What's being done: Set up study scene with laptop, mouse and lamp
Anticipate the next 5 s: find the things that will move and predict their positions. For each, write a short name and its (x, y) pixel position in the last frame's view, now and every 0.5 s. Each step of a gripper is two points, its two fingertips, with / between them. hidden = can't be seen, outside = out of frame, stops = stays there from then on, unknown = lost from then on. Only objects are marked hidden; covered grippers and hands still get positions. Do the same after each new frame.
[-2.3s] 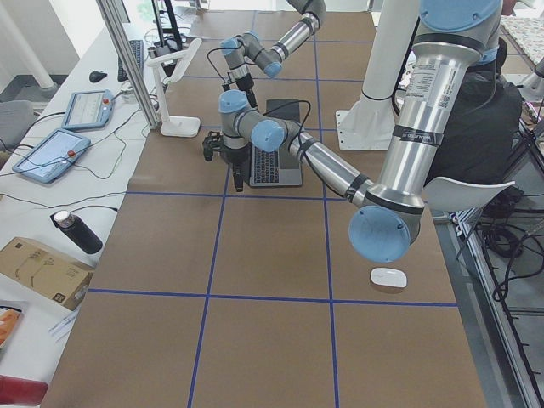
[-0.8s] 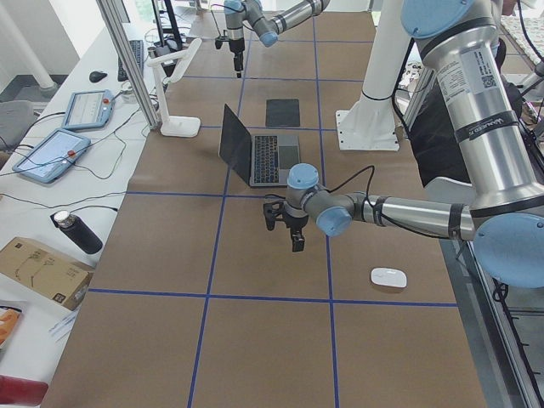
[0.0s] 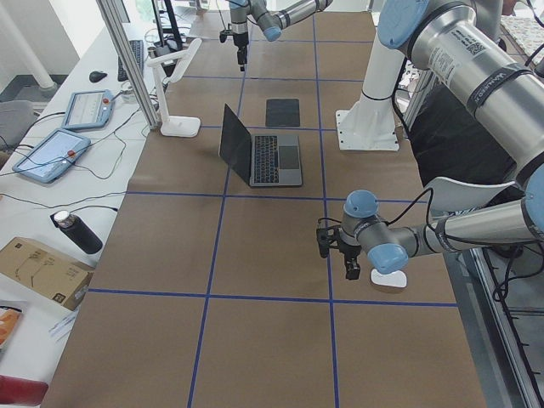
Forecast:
robot's left gripper: (348, 277)/(343, 253) (360, 281)/(355, 257) (372, 279)/(368, 255) (386, 276)/(383, 253) (389, 280)/(387, 257) (389, 290)/(388, 266) (390, 287)/(389, 264) (391, 288)/(390, 265) (392, 290)/(391, 266) stops

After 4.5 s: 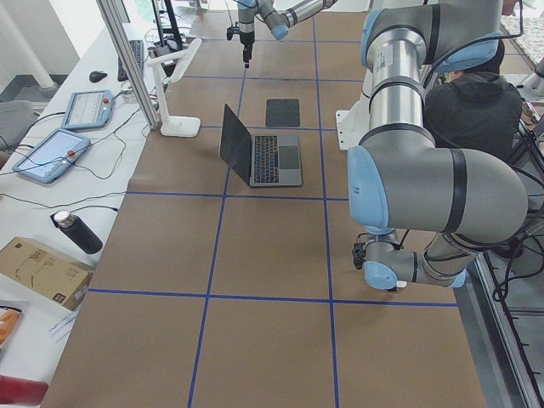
white computer mouse: (388, 277) (388, 277) hidden hidden hidden hidden (330, 160) (312, 138) (294, 116) (279, 100) (277, 104)
robot's left gripper: (392, 289)/(392, 268) (393, 285)/(392, 270) (394, 280)/(393, 265) (392, 264)/(391, 248) (383, 239)/(381, 224) (360, 200)/(357, 187) (330, 158)/(327, 146) (309, 124)/(306, 114) (294, 111)/(292, 102) (281, 106)/(280, 97) (278, 112)/(278, 104)
robot's right gripper: (248, 68)/(251, 60) (248, 69)/(251, 60) (248, 69)/(251, 61) (249, 69)/(251, 61) (249, 69)/(251, 61) (250, 70)/(252, 61) (250, 70)/(253, 62) (250, 66)/(253, 58) (251, 60)/(253, 52) stops

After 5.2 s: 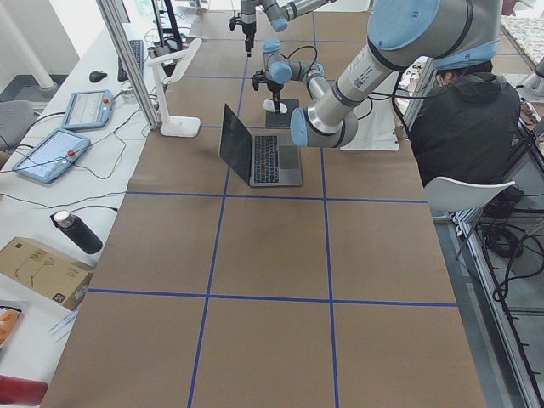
robot's left gripper: (278, 114)/(278, 106) (280, 115)/(280, 107) (283, 115)/(283, 107) (284, 116)/(285, 105) (283, 109)/(283, 98) (283, 123)/(285, 109) (264, 164)/(270, 149) (241, 212)/(251, 193) (218, 264)/(231, 239) (220, 291)/(234, 264) (229, 304)/(241, 276)
robot's right gripper: (250, 57)/(253, 49) (250, 57)/(252, 49) (250, 57)/(252, 49) (250, 57)/(252, 49) (248, 55)/(251, 47) (247, 51)/(250, 43) (249, 41)/(252, 33) (255, 32)/(259, 25) (263, 23)/(266, 17) (270, 18)/(274, 12) (277, 17)/(280, 12)

